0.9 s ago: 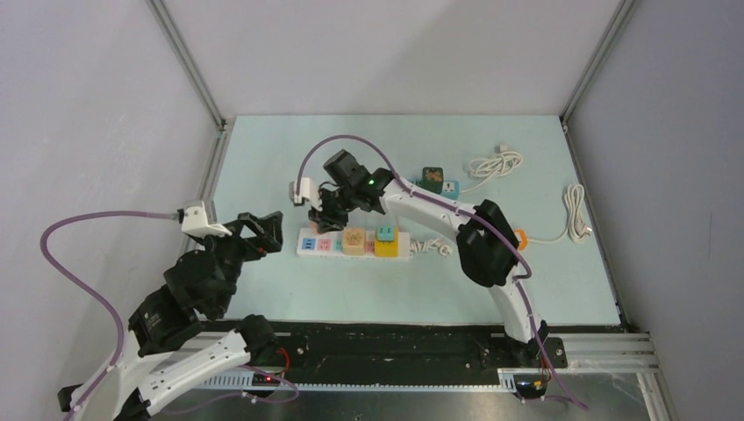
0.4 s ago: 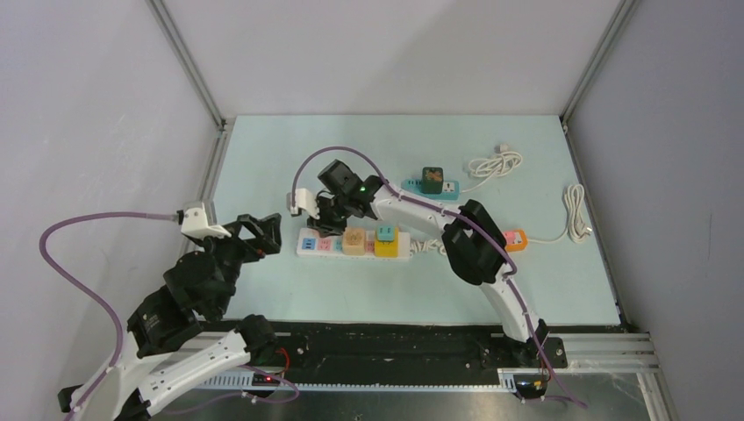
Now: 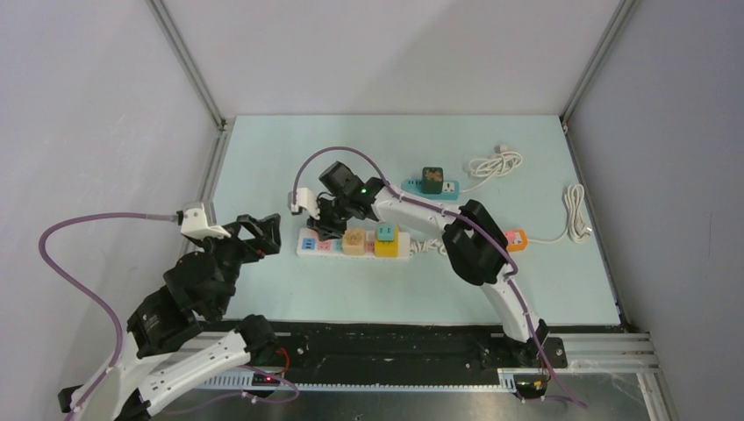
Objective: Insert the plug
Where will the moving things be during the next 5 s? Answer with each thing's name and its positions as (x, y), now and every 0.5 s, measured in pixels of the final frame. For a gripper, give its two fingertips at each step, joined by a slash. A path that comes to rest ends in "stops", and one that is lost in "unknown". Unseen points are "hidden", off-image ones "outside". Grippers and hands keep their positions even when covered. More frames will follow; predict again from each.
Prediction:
robot's left gripper: (241, 220)/(277, 213) (241, 220)/(277, 214) (241, 220)/(277, 214) (242, 220)/(279, 214) (243, 220)/(279, 213) (243, 220)/(279, 213) (244, 221)/(281, 215) (259, 222)/(294, 215) (286, 233)/(313, 220) (297, 228)/(310, 220) (309, 231)/(316, 227)
robot's right gripper: (320, 239)/(320, 231) (320, 242)/(320, 234) (320, 242)/(322, 234) (320, 243)/(322, 235) (321, 243)/(322, 235) (322, 251)/(328, 230) (316, 245)/(327, 216) (326, 240)/(343, 212) (329, 237)/(349, 219) (321, 229)/(327, 226) (326, 232)/(332, 229)

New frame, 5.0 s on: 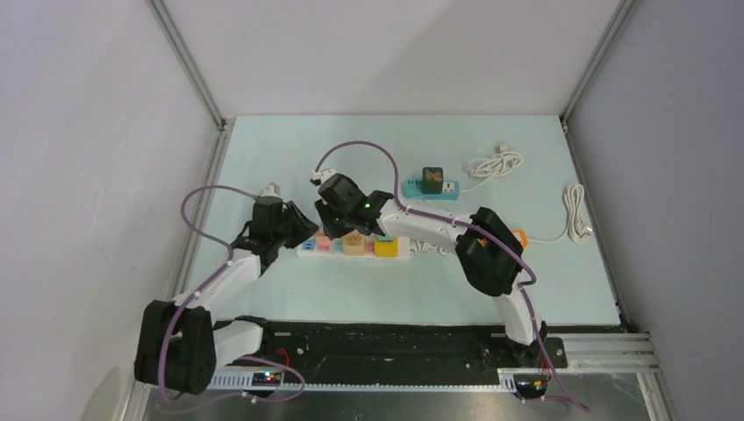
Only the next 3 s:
robot's left gripper: (309, 231)/(316, 227) (311, 235)/(315, 232) (312, 239)/(315, 237) (314, 241)/(318, 238) (313, 242)/(317, 240) (295, 226)/(304, 221) (260, 234)/(290, 220)
robot's right gripper: (326, 232)/(332, 229) (324, 233)/(329, 230) (325, 236)/(329, 234) (326, 238)/(331, 236) (324, 238)/(331, 235) (321, 238)/(334, 231) (403, 197)/(439, 191)

